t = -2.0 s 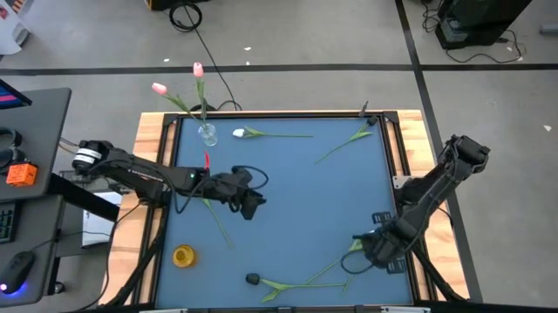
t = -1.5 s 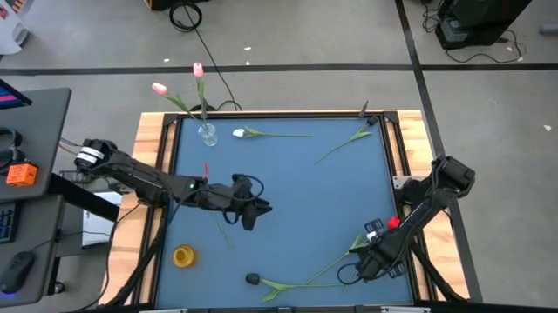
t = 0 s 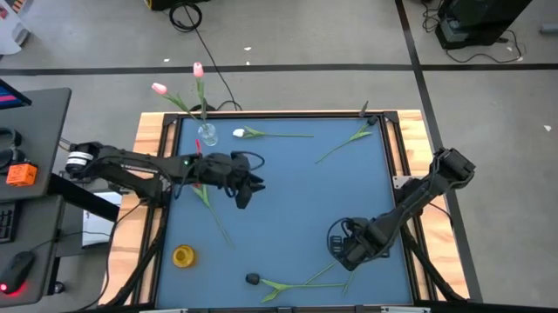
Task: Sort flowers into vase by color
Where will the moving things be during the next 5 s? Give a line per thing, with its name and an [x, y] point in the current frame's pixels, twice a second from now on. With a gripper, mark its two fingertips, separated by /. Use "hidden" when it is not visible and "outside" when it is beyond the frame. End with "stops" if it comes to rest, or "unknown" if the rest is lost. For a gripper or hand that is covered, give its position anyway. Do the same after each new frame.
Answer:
white tulip with leaves: [344, 255] [337, 247] [321, 222] [320, 217] [319, 218] [317, 218] [310, 216] [298, 206] [298, 193] [306, 190] [303, 199]
robot's left gripper: [263, 181]/[265, 187] [256, 175]/[258, 181] [256, 173]/[258, 179] [255, 174]/[258, 179] [244, 163]/[246, 168] [243, 156]/[244, 162] stops
robot's right gripper: [350, 253]/[357, 253] [348, 251]/[355, 252] [326, 221]/[332, 220] [321, 207]/[327, 207] [320, 210]/[326, 211] [319, 211]/[323, 211] [312, 207]/[313, 207] [295, 201]/[296, 201] [289, 178]/[289, 178] [301, 182]/[302, 182] [299, 191]/[300, 190]

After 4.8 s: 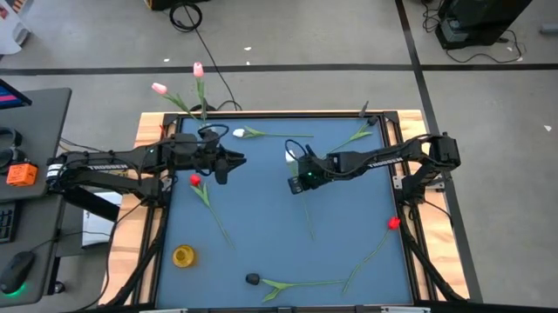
white tulip with leaves: [302, 193] [306, 208] stops
red tulip with bare stem: [374, 252] [374, 252] [374, 252] [374, 252] [374, 252] [374, 252] [370, 251] [347, 245] [325, 240] [308, 233] [302, 226]
robot's left gripper: [244, 156]/[246, 160] [245, 150]/[247, 154] [246, 165]/[248, 169] [244, 172]/[246, 178] [248, 195]/[249, 201] [250, 196]/[252, 202] [250, 194]/[252, 200] [252, 193]/[255, 199] [260, 199]/[260, 207] [278, 206]/[277, 220] [291, 199]/[290, 211]
robot's right gripper: [297, 185]/[298, 184] [304, 200]/[312, 198] [328, 217]/[340, 214] [359, 253]/[365, 244] [380, 248]/[378, 237] [384, 246]/[380, 236] [379, 248]/[378, 245] [372, 263]/[372, 263] [326, 245]/[327, 245] [298, 223]/[299, 223] [294, 217]/[294, 217]

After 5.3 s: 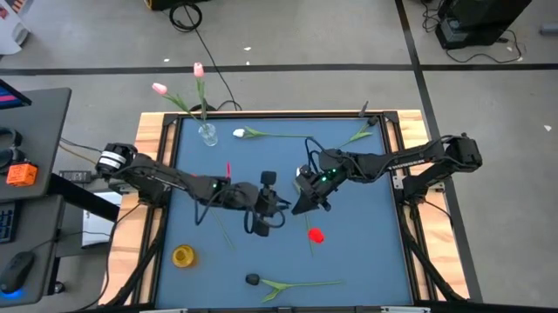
red tulip with bare stem: [301, 223] [299, 214] [266, 163] [240, 114] [221, 87] [210, 85] [200, 85] [191, 85] [188, 88] [191, 90] [195, 98]
robot's left gripper: [290, 203]/[290, 205] [288, 205]/[288, 205] [264, 169]/[264, 169] [243, 121]/[244, 121] [225, 92]/[226, 92] [217, 92]/[217, 92] [203, 86]/[203, 86] [197, 93]/[197, 93] [195, 99]/[195, 99] [197, 100]/[198, 100] [193, 104]/[202, 104]
robot's right gripper: [293, 213]/[293, 213] [287, 179]/[289, 181] [304, 145]/[305, 145] [302, 153]/[304, 153] [310, 124]/[312, 126] [318, 115]/[319, 117] [322, 115]/[323, 116] [322, 113]/[324, 115] [319, 117]/[321, 118] [316, 122]/[318, 124] [317, 126]/[320, 127]

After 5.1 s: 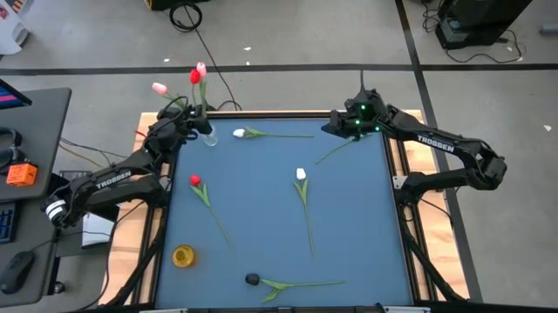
red tulip with leaves: [211, 210] [211, 210] [211, 210] [211, 210] [211, 210] [211, 209] [215, 206] [242, 186] [270, 166] stops
robot's left gripper: [193, 105]/[202, 106] [194, 109]/[203, 112] [196, 163]/[204, 164] [207, 187]/[214, 186] [204, 198]/[212, 197] [203, 205]/[211, 204] [210, 204]/[211, 204] [246, 184]/[246, 184] [271, 172]/[272, 173] stops
robot's right gripper: [320, 129]/[324, 131] [306, 146]/[309, 147] [300, 156]/[304, 157] [303, 185]/[307, 185] [300, 199]/[303, 197] [307, 214]/[311, 211] [308, 215]/[312, 212] [288, 197]/[289, 193] [276, 179]/[277, 170] [274, 173]/[274, 165] [265, 172]/[265, 167]

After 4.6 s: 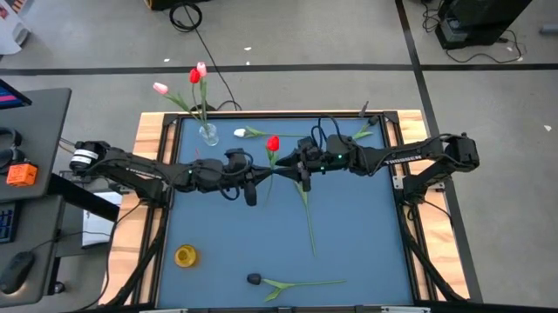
red tulip with leaves: [271, 167] [271, 168] [273, 164] [271, 162] [271, 160] [269, 156] [262, 146] [261, 141] [256, 134] [251, 126] [238, 117]
robot's left gripper: [273, 170]/[274, 170] [273, 169]/[274, 170] [273, 167]/[274, 168] [271, 165]/[274, 171] [273, 166]/[276, 175] [273, 168]/[273, 168] [268, 158]/[268, 158] [267, 157]/[267, 158] [253, 149]/[257, 156] [228, 147]/[233, 154] [210, 141]/[216, 147]
robot's right gripper: [274, 171]/[274, 163] [265, 172]/[265, 168] [267, 167]/[267, 166] [266, 165]/[266, 164] [266, 161]/[266, 160] [266, 160]/[266, 155] [265, 157]/[265, 147] [262, 153]/[262, 152] [261, 139]/[261, 139] [255, 131]/[256, 131] [238, 127]/[238, 127]

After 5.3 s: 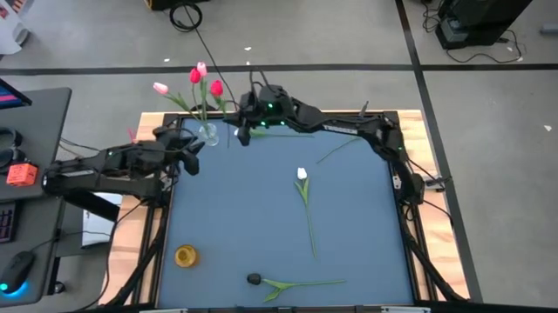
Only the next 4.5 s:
red tulip with leaves: [223, 110] [212, 106] [211, 111] [211, 112] [202, 107] [192, 105] [185, 105] [189, 107] [193, 116] [196, 123]
robot's left gripper: [198, 138]/[205, 143] [192, 140]/[199, 146] [207, 139]/[213, 144] [215, 128]/[220, 132] [217, 122]/[217, 122] [200, 111]/[200, 111] [198, 107]/[198, 107] [203, 107]/[203, 108] [201, 109]/[207, 111] [208, 111]/[215, 115]
robot's right gripper: [224, 120]/[224, 119] [213, 113]/[213, 113] [213, 119]/[213, 119] [211, 125]/[211, 125] [214, 121]/[214, 118] [230, 94]/[232, 88] [231, 95]/[233, 88] [232, 98]/[235, 91] [234, 101]/[237, 95] [237, 107]/[239, 101]

